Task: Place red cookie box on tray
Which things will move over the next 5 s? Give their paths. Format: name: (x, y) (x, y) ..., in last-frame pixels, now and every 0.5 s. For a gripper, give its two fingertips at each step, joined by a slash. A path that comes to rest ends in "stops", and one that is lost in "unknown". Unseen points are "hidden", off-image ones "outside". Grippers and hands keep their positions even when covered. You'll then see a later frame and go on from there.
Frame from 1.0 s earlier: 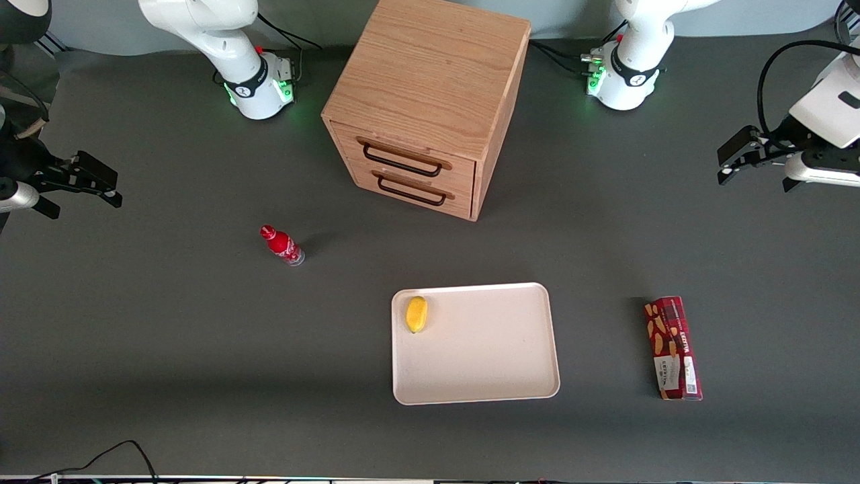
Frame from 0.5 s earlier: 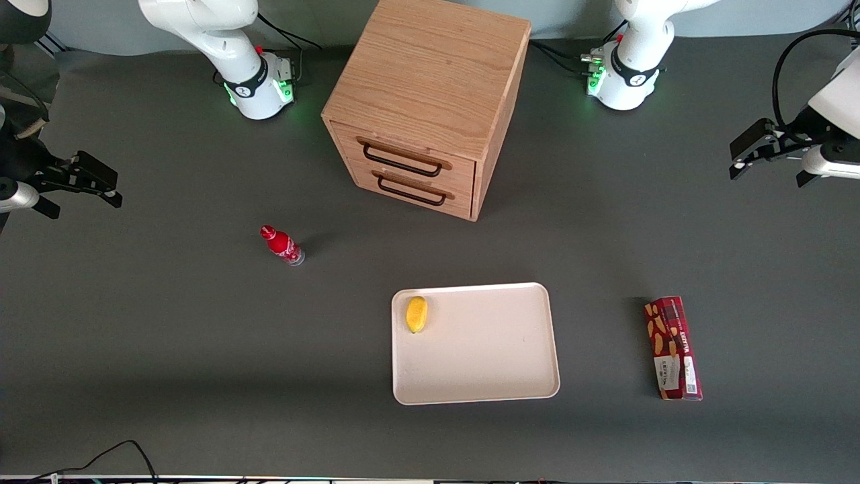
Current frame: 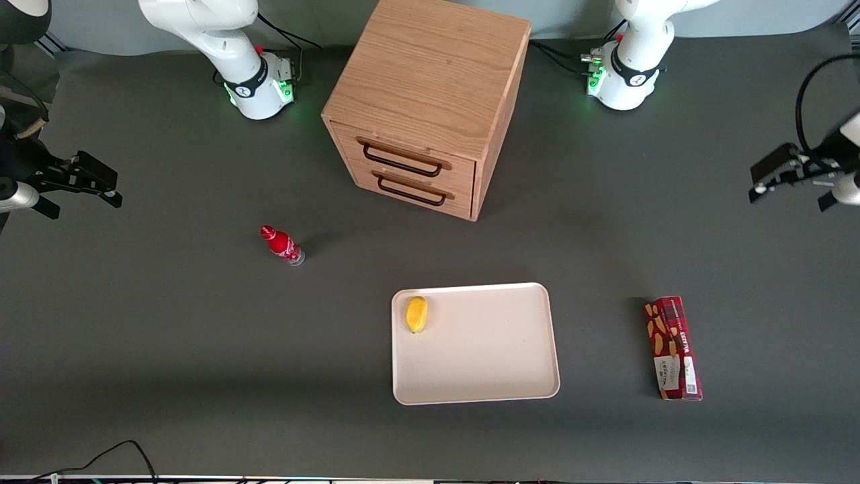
red cookie box: (673, 348) (673, 348) (673, 348) (673, 348) (679, 354) (667, 313) (564, 307) (540, 315) (533, 326) (528, 332) (528, 332)
gripper: (749, 199)/(814, 206) (719, 337)/(772, 343) (663, 375)/(706, 378) (670, 376)/(695, 377) (680, 383)/(692, 384) (682, 351)/(694, 351) (560, 336)/(571, 335) (528, 355)/(537, 355) (527, 358)/(536, 359) (522, 359)/(552, 359) (558, 322)/(607, 321)

